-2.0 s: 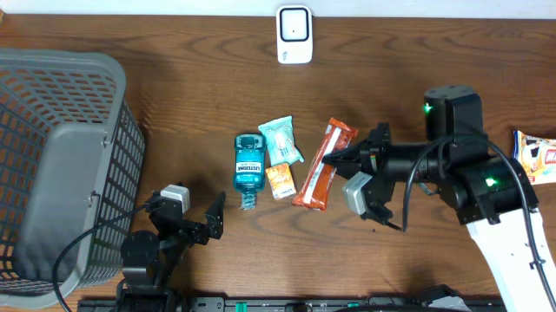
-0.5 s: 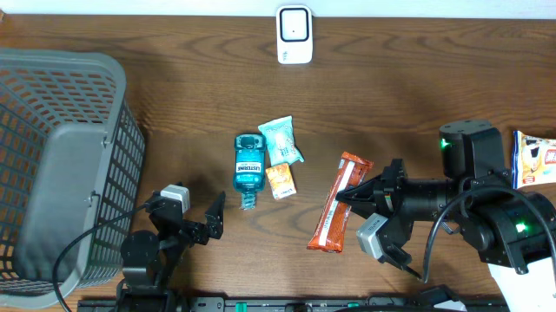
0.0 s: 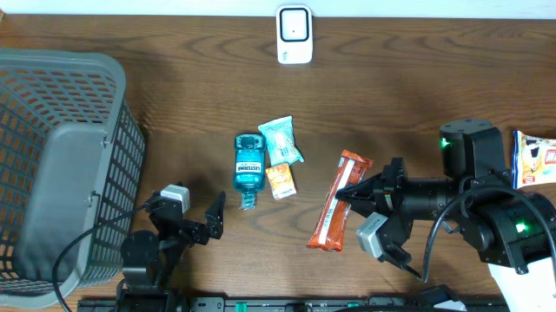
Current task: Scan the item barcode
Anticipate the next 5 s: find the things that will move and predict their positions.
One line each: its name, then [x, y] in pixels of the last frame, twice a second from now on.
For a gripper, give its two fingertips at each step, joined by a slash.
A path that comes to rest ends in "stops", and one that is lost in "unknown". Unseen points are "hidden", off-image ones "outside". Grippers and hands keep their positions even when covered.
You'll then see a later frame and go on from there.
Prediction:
red snack bar: [340, 201] [315, 176] [297, 153] [292, 117] [287, 78] [289, 48] [291, 37] [293, 54] [372, 66] [462, 86] [506, 121]
robot's right gripper: [337, 196]/[337, 196] [323, 167]/[323, 167] [302, 149]/[302, 149] [296, 122]/[296, 122] [284, 82]/[284, 82] [292, 54]/[292, 54] [289, 31]/[289, 31] [290, 52]/[290, 52] [352, 48]/[352, 48] [486, 88]/[486, 88] [536, 117]/outside

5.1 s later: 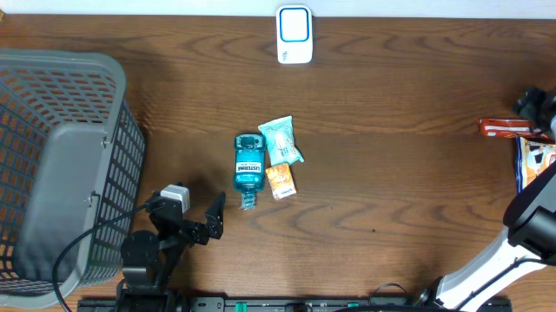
robot's right gripper: [530, 104]/outside [491, 21]/[528, 39] [368, 39]/[401, 52] [314, 112]/[349, 121] [337, 147]/[378, 157] [344, 155]/[387, 178] [291, 165]/[315, 188] [287, 180]/[305, 200] [281, 177]/[297, 196] [280, 184]/[296, 201] [287, 193]/[287, 193]

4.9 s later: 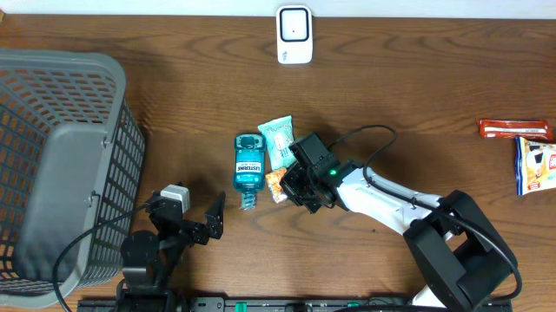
small orange packet: [281, 185] [287, 185] [278, 204] [282, 213] [283, 177] [295, 103] [307, 28] [295, 17] hidden hidden hidden
robot's right gripper: [286, 193]/[286, 193] [294, 193]/[294, 193] [289, 212]/[289, 212] [294, 226]/[294, 226] [290, 184]/[290, 184] [316, 98]/[316, 98] [315, 34]/[315, 34] [308, 25]/[308, 25] [312, 22]/[312, 22] [320, 34]/[321, 34] [456, 6]/[456, 6]

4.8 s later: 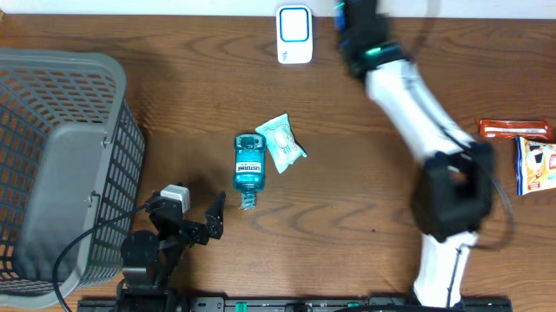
robot's right gripper: [377, 14]/[377, 14] [521, 69]/[521, 69] [517, 101]/[545, 114] [534, 50]/outside [528, 10]/outside [460, 2]/[505, 21] [335, 40]/[379, 46] [281, 110]/[306, 110] [275, 141]/[307, 133] [271, 145]/[298, 130] [276, 148]/[308, 127]

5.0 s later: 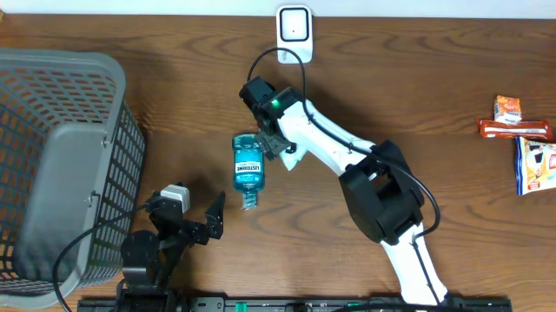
light teal wipes packet: [284, 143] [286, 141] [290, 136] [296, 143] [288, 151] [280, 159] [270, 172] [259, 186] [267, 191] [308, 124] [315, 71]
robot's right gripper: [276, 148]/[308, 127] [275, 144]/[291, 131] [287, 143]/[297, 136] [302, 153]/[302, 153] [291, 163]/[291, 163] [279, 159]/[279, 159] [277, 159]/[277, 159] [262, 186]/[262, 186] [266, 197]/[266, 197] [306, 119]/[306, 119] [325, 65]/[325, 65]

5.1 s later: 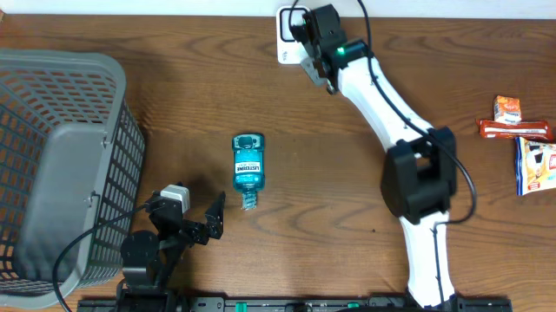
red snack bar: [515, 129] [515, 129] [515, 129] [515, 129] [520, 137] [530, 146] [533, 149] stops
small orange packet: [507, 109] [507, 109] [507, 109] [507, 109] hidden hidden hidden [553, 122] stops
light teal wipes packet: [314, 62] [307, 52] [315, 57] [407, 59] [491, 94] [526, 116] [533, 116] stops
robot's right gripper: [324, 55]/[324, 55] [316, 40]/[316, 40] [323, 51]/[323, 51] [417, 33]/[417, 33] [486, 92]/[486, 92] [495, 76]/[533, 91] outside/[493, 11] [324, 49]/[367, 46] [282, 113]/[322, 106] [280, 122]/[319, 116] [268, 145]/[307, 135]

